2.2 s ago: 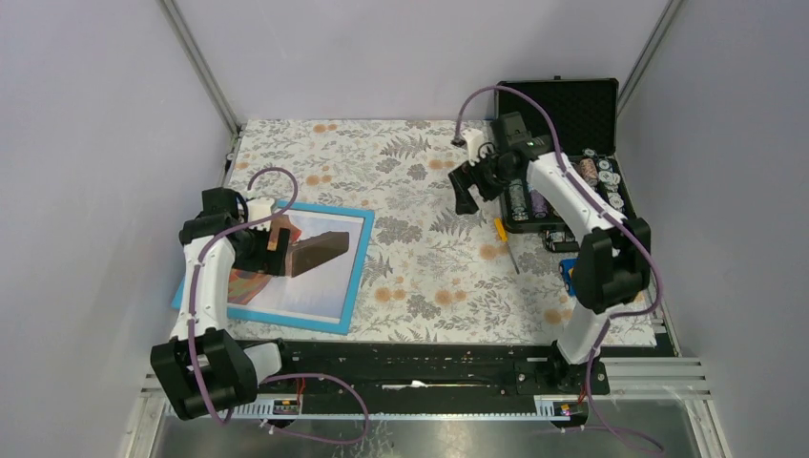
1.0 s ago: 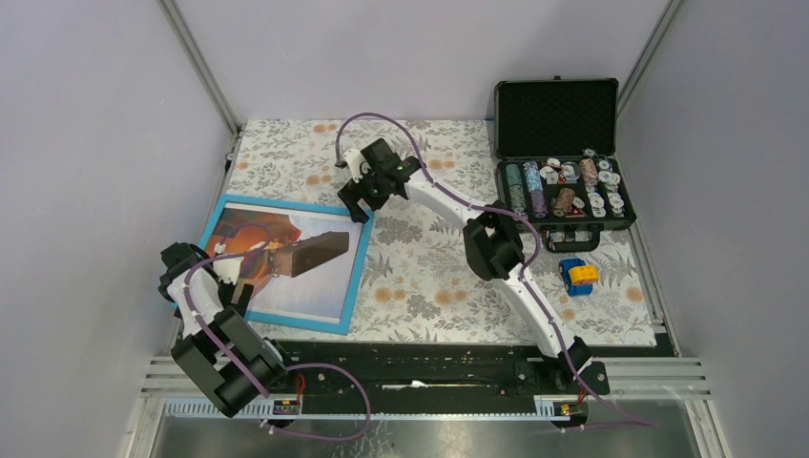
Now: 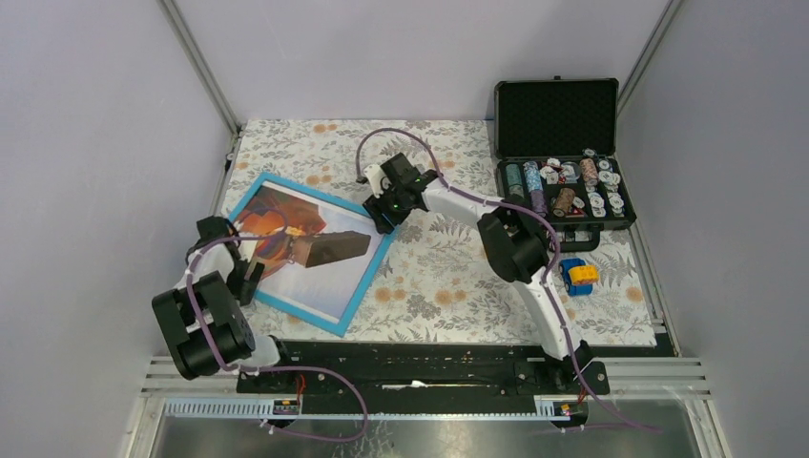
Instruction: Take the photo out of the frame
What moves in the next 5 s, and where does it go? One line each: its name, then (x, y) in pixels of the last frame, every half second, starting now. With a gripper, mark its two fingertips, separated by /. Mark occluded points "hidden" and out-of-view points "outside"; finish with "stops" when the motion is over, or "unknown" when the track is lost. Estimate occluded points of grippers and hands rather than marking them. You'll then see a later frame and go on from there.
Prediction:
blue picture frame with balloon photo: (302, 247) (349, 229) (367, 227) (384, 224) (384, 224) (396, 228) stops
robot's left gripper: (207, 292)/(242, 303) (250, 241)/(281, 255) (286, 217)/(315, 230) (297, 222)/(326, 223) (315, 231)/(335, 227) (335, 225)/(344, 225) (326, 228)/(347, 231) (401, 260)/(407, 286) (416, 277)/(419, 298) (421, 295)/(423, 310) (424, 297)/(424, 298)
robot's right gripper: (380, 232)/(391, 218) (423, 251)/(437, 238) (437, 281)/(458, 267) (445, 233)/(466, 226) (435, 230)/(456, 230) (441, 249)/(461, 250) (448, 251)/(471, 251) (464, 236)/(487, 238) (463, 238)/(486, 242) (461, 239)/(484, 245) (458, 242)/(478, 250)

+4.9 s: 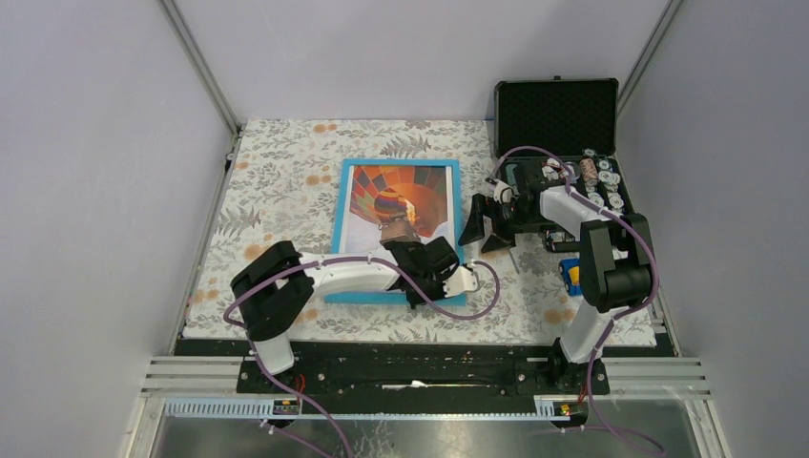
blue picture frame with balloon photo: (397, 229) (396, 227) (396, 226) (393, 225) (391, 223) (392, 218) (404, 203) (421, 171) (413, 137) (387, 132) (373, 174)
robot's left gripper: (423, 299)/(423, 300) (426, 291)/(427, 292) (431, 286)/(431, 287) (428, 287)/(429, 289) (429, 286)/(429, 287) (409, 238)/(423, 269) (353, 194)/(380, 213) (307, 192)/(342, 204) (275, 192)/(312, 191) (243, 193)/(277, 181) (228, 195)/(260, 180)
robot's right gripper: (460, 243)/(481, 250) (454, 243)/(473, 255) (445, 235)/(456, 253) (440, 240)/(444, 253) (433, 243)/(435, 251) (433, 236)/(436, 240) (443, 214)/(447, 216) (457, 179)/(463, 179) (449, 155)/(454, 151) (429, 152)/(433, 145) (413, 188)/(414, 180)

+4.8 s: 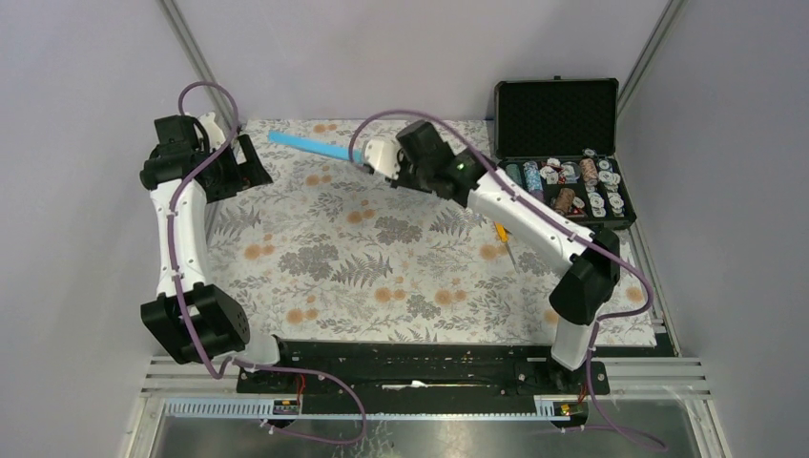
blue picture frame with balloon photo: (370, 157) (377, 202) (378, 218) (377, 226) (374, 229) (374, 229) (374, 229) (374, 229) (374, 229) (375, 237) (377, 249)
robot's left gripper: (236, 192)/(269, 179) (228, 196)/(259, 180) (236, 204)/(266, 190) (245, 218)/(273, 203) (247, 223)/(275, 208) (250, 239)/(280, 229) (265, 259)/(295, 260) (264, 262)/(294, 268) (275, 224)/(300, 224) (292, 251)/(302, 252) (279, 260)/(306, 262)
robot's right gripper: (416, 174)/(418, 166) (415, 212)/(414, 204) (416, 241)/(415, 223) (412, 262)/(411, 231) (404, 280)/(402, 247) (392, 295)/(388, 258) (410, 188)/(426, 166) (415, 189)/(432, 171) (415, 186)/(433, 168) (420, 196)/(434, 181) (424, 205)/(442, 191)

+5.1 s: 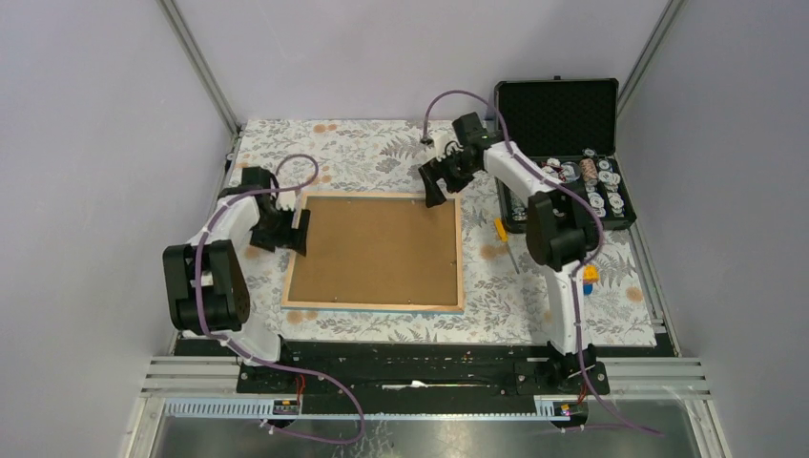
yellow-handled screwdriver: (507, 244) (507, 244) (507, 244) (507, 244) (492, 250) (436, 214) (412, 217) (392, 218) (370, 215) stops
robot's left gripper: (275, 250)/(305, 253) (267, 189)/(299, 194) (272, 187)/(303, 192) (268, 184)/(300, 189) (281, 181)/(312, 188) (333, 173)/(357, 175) (380, 218)/(392, 210) (391, 216)/(394, 214) (386, 214)/(388, 213) stops
robot's right gripper: (428, 205)/(447, 190) (487, 252)/(509, 240) (495, 253)/(514, 246) (493, 243)/(507, 238) (487, 244)/(488, 244) (436, 202)/(436, 201) (404, 215)/(404, 215) (394, 217)/(394, 217) (410, 235)/(422, 200) (415, 240)/(421, 216) (405, 232)/(405, 232)

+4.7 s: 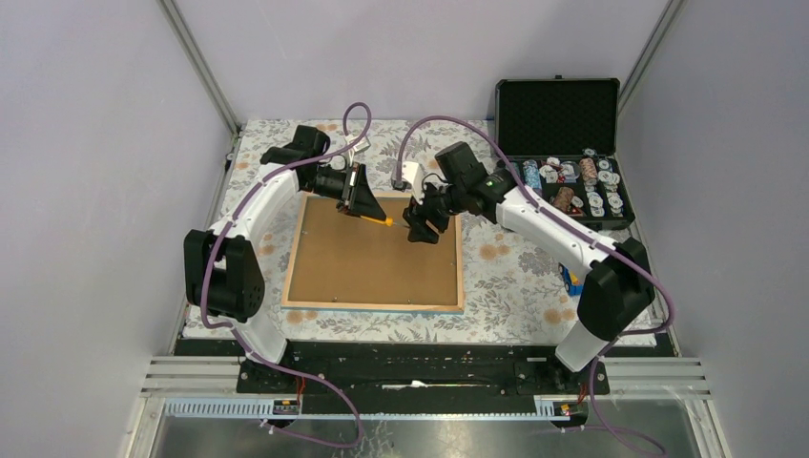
yellow-handled screwdriver: (365, 218) (371, 212) (374, 206) (374, 208) (375, 213) (374, 214) (374, 216) (384, 227) (417, 247) (434, 252) (437, 250)
robot's left gripper: (385, 218)/(387, 217) (384, 215)/(391, 211) (382, 210)/(387, 205) (383, 211)/(386, 208) (385, 212)/(388, 209) (386, 215)/(388, 214) (373, 205)/(376, 204) (385, 227)/(388, 230) (425, 251)/(426, 256) (439, 254)/(440, 259) (439, 253)/(441, 258)
robot's right gripper: (409, 239)/(414, 219) (400, 224)/(400, 224) (397, 223)/(397, 223) (397, 223)/(397, 223) (394, 226)/(394, 226) (395, 227)/(395, 227) (408, 222)/(421, 201) (446, 210)/(469, 205) (447, 222)/(465, 222) stops

